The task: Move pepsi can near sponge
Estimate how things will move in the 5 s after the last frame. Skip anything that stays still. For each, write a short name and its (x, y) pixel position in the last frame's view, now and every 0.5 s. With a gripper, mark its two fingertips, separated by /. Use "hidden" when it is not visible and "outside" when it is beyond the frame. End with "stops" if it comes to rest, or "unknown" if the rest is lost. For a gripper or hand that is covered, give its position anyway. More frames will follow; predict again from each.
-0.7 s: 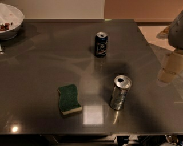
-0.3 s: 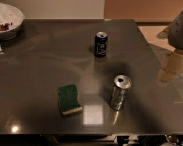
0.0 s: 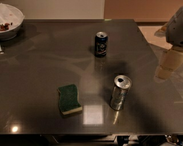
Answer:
blue pepsi can: (101, 45) (101, 45) (101, 45) (101, 45) (101, 45) (101, 45) (101, 45) (101, 45) (99, 45) (97, 48) (93, 57)
robot gripper: (158, 80)/(156, 34) (146, 68)/(147, 28) (132, 58)/(137, 25) (118, 52)/(125, 25) (108, 50)/(117, 27) (103, 50)/(111, 29) (99, 49)/(106, 32) (99, 46)/(103, 36) (98, 47)/(101, 38) (96, 50)/(98, 40) (94, 59)/(94, 47)

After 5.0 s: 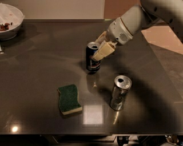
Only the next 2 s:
blue pepsi can: (93, 57) (90, 65) (88, 70) (87, 72) (85, 71)
robot gripper: (94, 59)/(94, 47) (91, 67)/(90, 54) (89, 72)/(88, 58) (88, 74)/(87, 60) (87, 74)/(85, 60)

